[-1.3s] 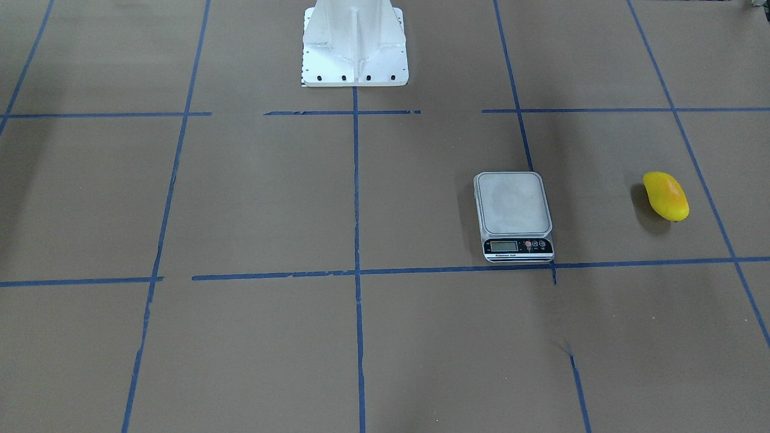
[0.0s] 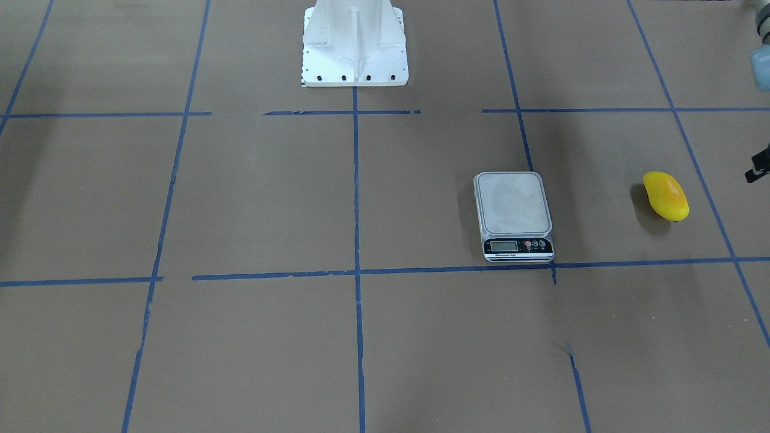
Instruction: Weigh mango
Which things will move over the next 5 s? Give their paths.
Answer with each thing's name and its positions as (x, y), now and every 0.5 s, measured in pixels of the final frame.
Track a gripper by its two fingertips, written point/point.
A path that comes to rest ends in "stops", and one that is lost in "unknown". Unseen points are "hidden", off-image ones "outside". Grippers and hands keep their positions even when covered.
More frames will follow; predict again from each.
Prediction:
yellow mango: (665, 196) (665, 196) (660, 196) (654, 197) (649, 197) (576, 183) (526, 177) (505, 180) (510, 187) (516, 194) (517, 197)
robot's left gripper: outside/(740, 183) (736, 202)/(694, 195) (705, 196)/(667, 191) (693, 193)/(657, 191) (659, 196)/(636, 197) (595, 181)/(571, 178) (516, 180)/(492, 176) (514, 183)/(490, 180) (519, 186)/(494, 183) (525, 196)/(500, 193) (529, 201)/(501, 197)

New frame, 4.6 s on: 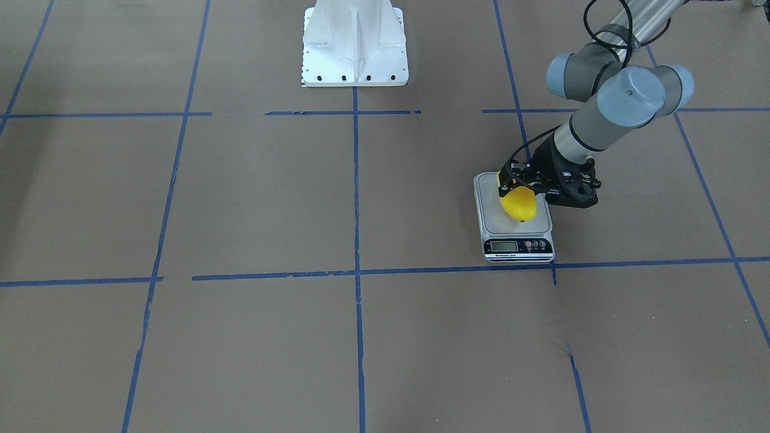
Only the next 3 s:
robot's left gripper: (526, 198)/(501, 195) (535, 202)/(501, 197) (579, 213)/(538, 205) (713, 210)/(667, 200) outside outside outside

